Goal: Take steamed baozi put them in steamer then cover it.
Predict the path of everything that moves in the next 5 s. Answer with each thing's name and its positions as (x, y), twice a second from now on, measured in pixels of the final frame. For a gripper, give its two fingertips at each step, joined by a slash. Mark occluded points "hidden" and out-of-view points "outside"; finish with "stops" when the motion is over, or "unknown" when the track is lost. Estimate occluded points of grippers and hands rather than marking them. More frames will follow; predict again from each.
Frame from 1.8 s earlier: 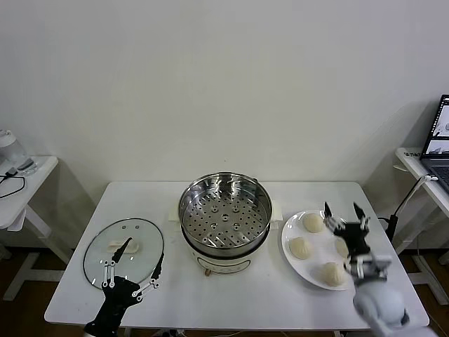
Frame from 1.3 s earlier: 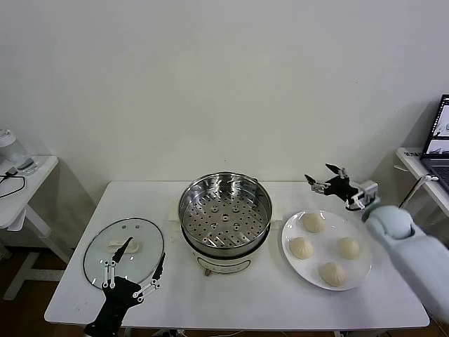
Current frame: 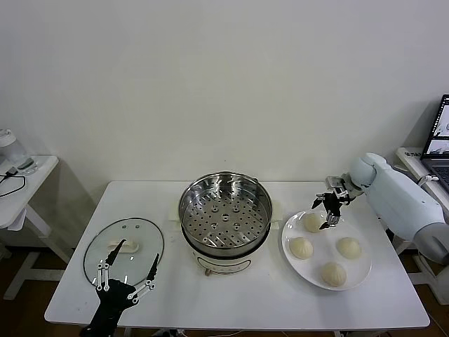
white baozi: (314, 223) (314, 222) (305, 213) (269, 193) (236, 180) (226, 193) (222, 197) stops
robot's left gripper: (122, 242)/(157, 256) (119, 240)/(155, 254) (121, 238)/(157, 253) (122, 238)/(158, 252) (120, 236)/(157, 250) stops
robot's right gripper: (316, 212)/(324, 233) (314, 216)/(321, 232) (303, 185)/(313, 200) (251, 165)/(268, 176) (226, 185)/(246, 190) (219, 195)/(238, 199) (214, 195)/(239, 200) (241, 171)/(262, 187) (303, 182)/(314, 204) (309, 217)/(318, 240) (304, 236)/(313, 259)

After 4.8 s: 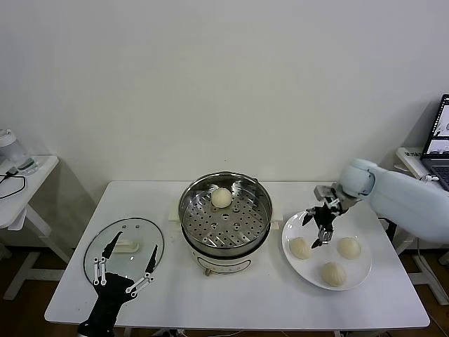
white baozi: (301, 248) (301, 248) (301, 240) (287, 222) (252, 201) (222, 204) (205, 217) (203, 221) stops
robot's left gripper: (118, 235)/(156, 248) (117, 234)/(154, 247) (116, 233)/(154, 247) (117, 230)/(156, 244) (118, 227)/(156, 241) (117, 225)/(156, 238) (115, 224)/(154, 237) (115, 223)/(155, 236) (119, 225)/(158, 239) stops
robot's right gripper: (306, 232)/(315, 254) (301, 237)/(309, 259) (300, 233)/(307, 251) (293, 193)/(302, 210) (245, 183)/(256, 200) (210, 201)/(220, 217) (202, 211)/(214, 228) (206, 202)/(220, 223) (271, 186)/(286, 209) (325, 224)/(340, 248) (332, 252)/(348, 277)

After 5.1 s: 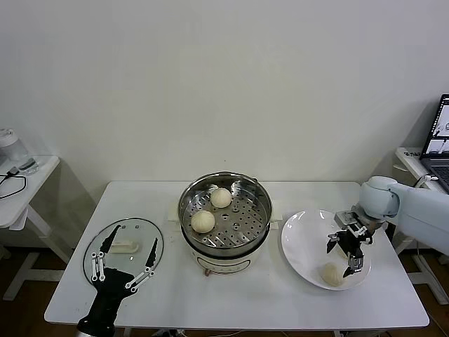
white baozi: (333, 274) (333, 274) (328, 267) (302, 210) (250, 197) (236, 221) (233, 231) (232, 235) stops
robot's right gripper: (332, 254)/(348, 280) (329, 263)/(343, 285) (322, 253)/(336, 274) (287, 195)/(306, 213) (237, 200)/(262, 207) (227, 225)/(251, 223) (225, 239)/(249, 233) (224, 231)/(251, 225) (254, 181)/(279, 197) (332, 189)/(343, 213) (350, 219)/(358, 243)

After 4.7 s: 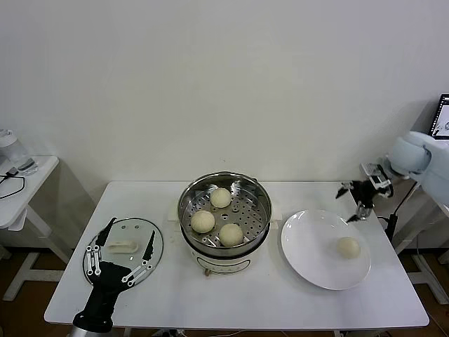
white baozi: (348, 248) (348, 248) (348, 248) (344, 240) (334, 220) (285, 193) (256, 196) (251, 202) (249, 207) (248, 211) (248, 211)
robot's left gripper: (112, 221)/(153, 234) (109, 222)/(151, 235) (111, 222)/(152, 236) (109, 222)/(151, 235) (110, 219)/(152, 233) (110, 218)/(152, 232) (107, 216)/(149, 229) (104, 216)/(147, 229) (104, 216)/(147, 229) (102, 216)/(145, 229) (98, 212)/(141, 224)
robot's right gripper: (344, 203)/(354, 227) (350, 228)/(359, 252) (350, 235)/(358, 259) (348, 239)/(354, 257) (336, 215)/(344, 232) (281, 180)/(291, 198) (253, 188)/(265, 205) (247, 198)/(258, 214) (247, 202)/(259, 218) (244, 197)/(258, 217) (233, 159)/(238, 185)

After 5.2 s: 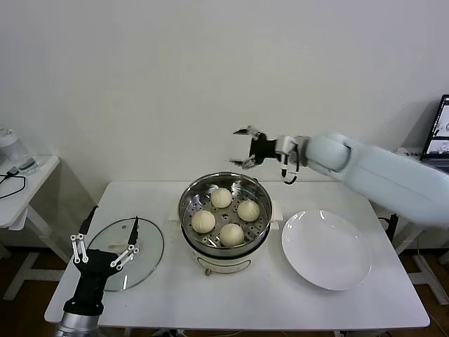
glass lid with cream handle: (123, 254) (123, 254) (123, 254) (123, 254) (123, 254) (123, 254) (123, 254) (122, 253) (119, 251) (117, 250) (109, 204)
robot's left gripper: (94, 209)/(137, 220) (85, 205)/(126, 215) (91, 216)/(120, 228) (101, 240)/(115, 255) (107, 243)/(117, 257) (114, 237)/(122, 251) (116, 229)/(124, 243) (117, 226)/(124, 239) (120, 232)/(123, 237) (116, 231)/(117, 233) (98, 186)/(101, 189)
robot's right gripper: (241, 130)/(235, 158) (313, 125)/(287, 140) (343, 180)/(315, 184) (343, 201)/(314, 202) (341, 208)/(312, 209) (338, 211)/(310, 213) (338, 213)/(309, 215) (339, 212)/(310, 214) (338, 211)/(310, 213) (338, 209)/(309, 211) (338, 214)/(310, 216)

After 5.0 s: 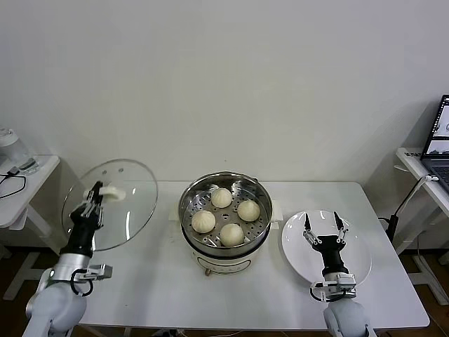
glass lid with cream handle: (109, 204) (165, 188) (208, 196) (216, 202) (223, 207) stops
robot's left gripper: (98, 186)/(101, 189) (147, 162)/(150, 165) (196, 169)/(198, 172) (215, 176)/(216, 179) (222, 179)/(222, 182) (224, 180)/(224, 183) (225, 182)/(225, 185) (225, 184)/(225, 186) (226, 184)/(226, 187) (225, 179)/(225, 193) (216, 179)/(219, 201)
robot's right gripper: (338, 214)/(310, 216) (342, 214)/(313, 214) (345, 215)/(317, 213) stops

